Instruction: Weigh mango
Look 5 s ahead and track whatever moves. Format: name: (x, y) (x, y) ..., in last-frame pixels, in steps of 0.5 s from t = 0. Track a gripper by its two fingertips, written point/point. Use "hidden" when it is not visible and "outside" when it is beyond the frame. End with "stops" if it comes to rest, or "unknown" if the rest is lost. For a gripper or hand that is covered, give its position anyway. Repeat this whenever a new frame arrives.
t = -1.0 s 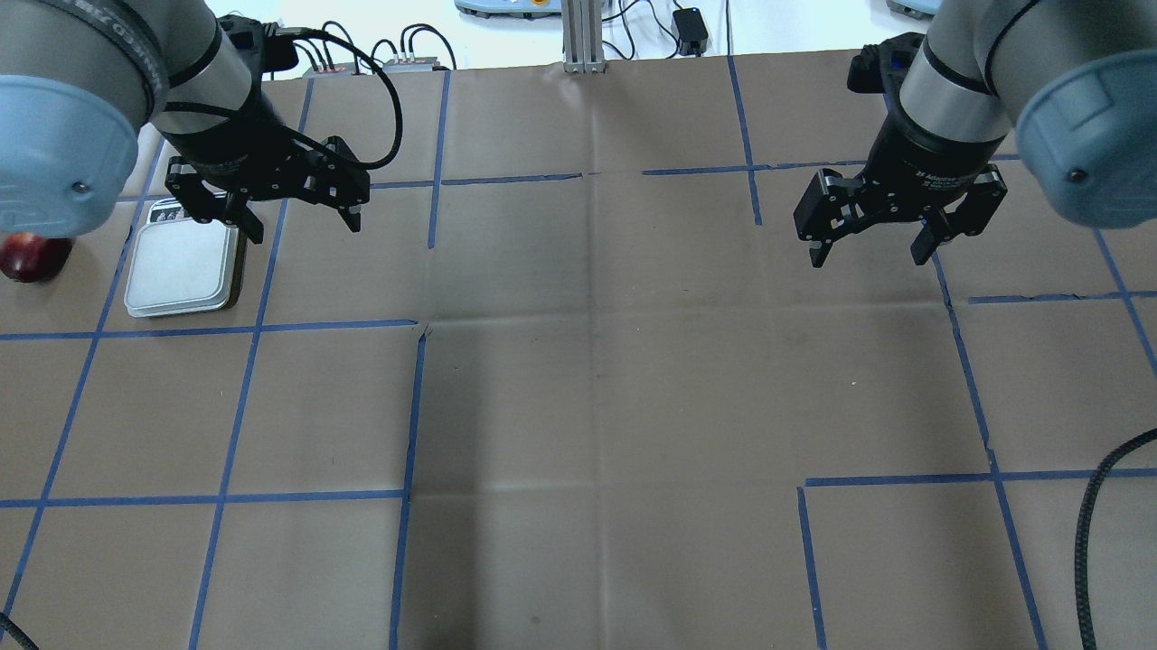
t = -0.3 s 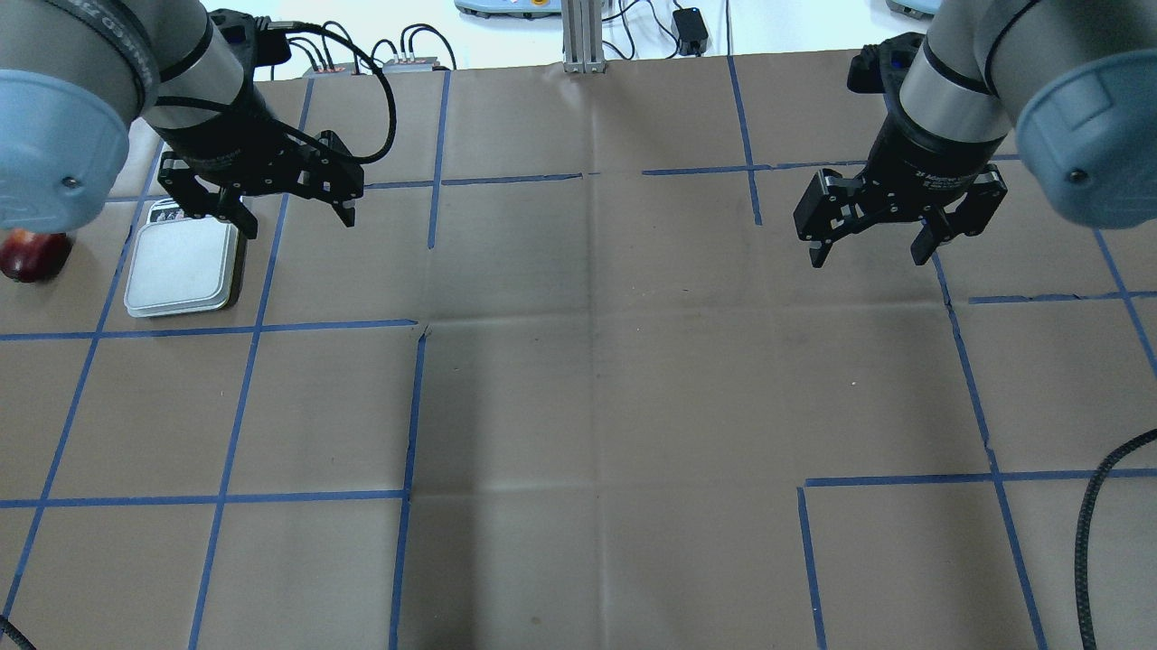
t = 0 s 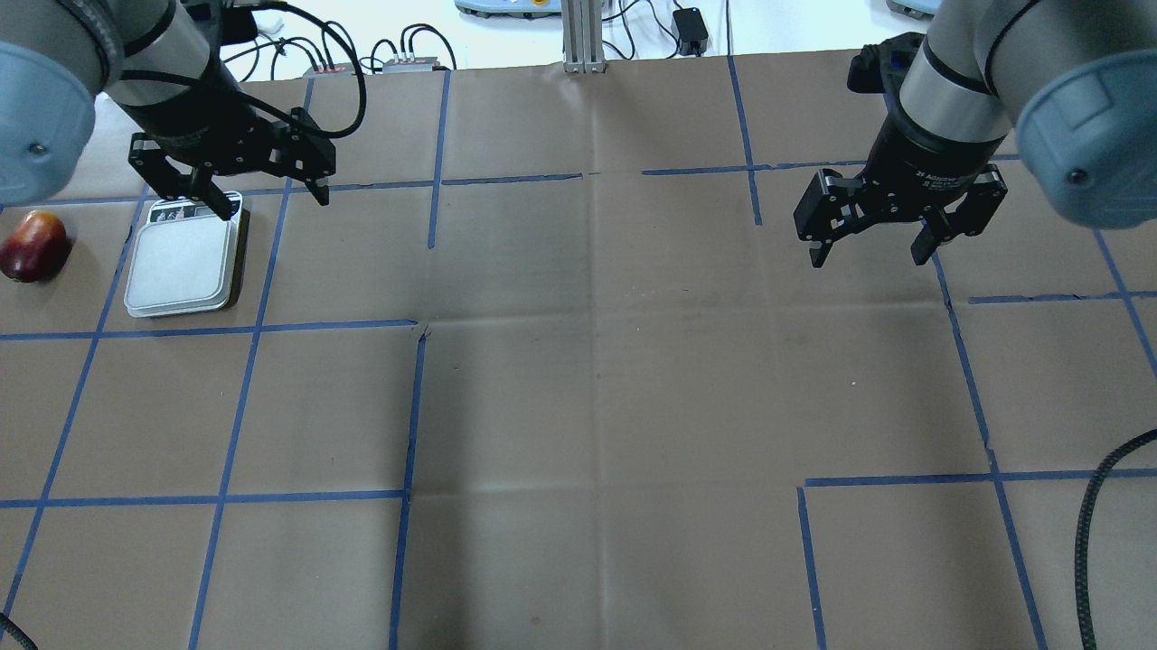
red mango: (34, 247) (34, 247) (34, 247) (34, 247) (34, 247) (34, 247) (23, 240) (49, 234) (88, 232) (144, 246) (152, 246)
robot's left gripper: (232, 211)/(320, 197) (111, 175)/(195, 159) outside/(56, 184) outside/(29, 220) outside/(47, 224) (12, 233)/(64, 235) (14, 231)/(54, 232) outside/(28, 205) (76, 224)/(120, 217) (131, 240)/(174, 234) (139, 237)/(181, 232)

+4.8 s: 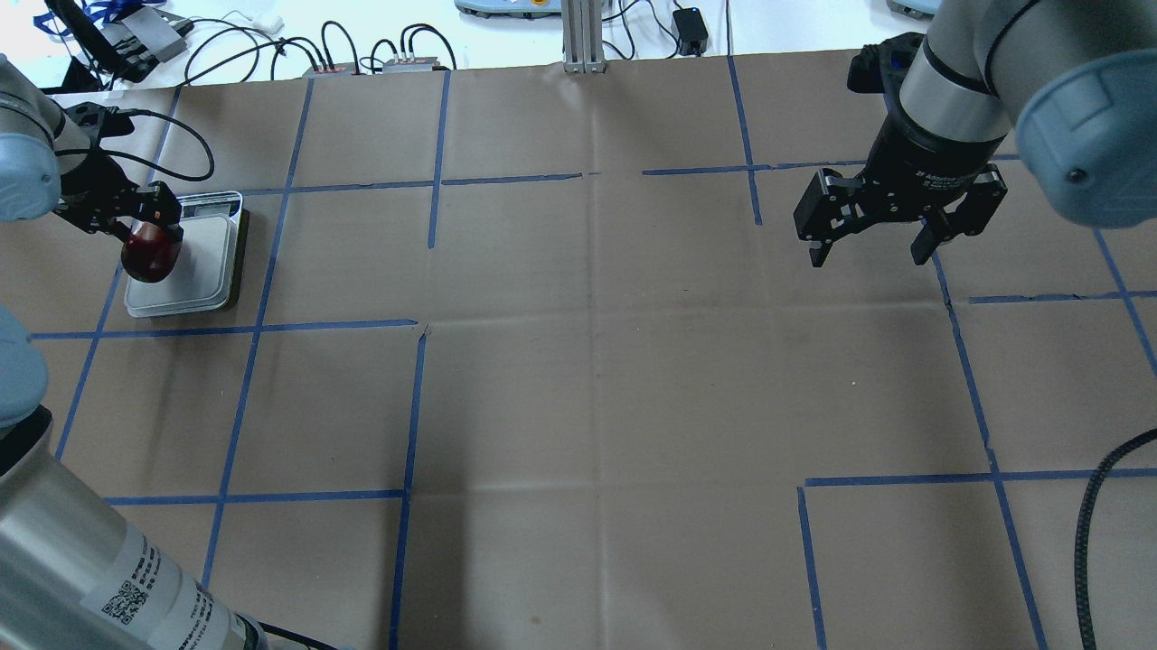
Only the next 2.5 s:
robot's left gripper: (136, 239)/(178, 234) (121, 223)/(175, 217) (63, 187)/(134, 178) (124, 170)/(210, 152) (267, 227)/(355, 210) (286, 262)/(373, 247)

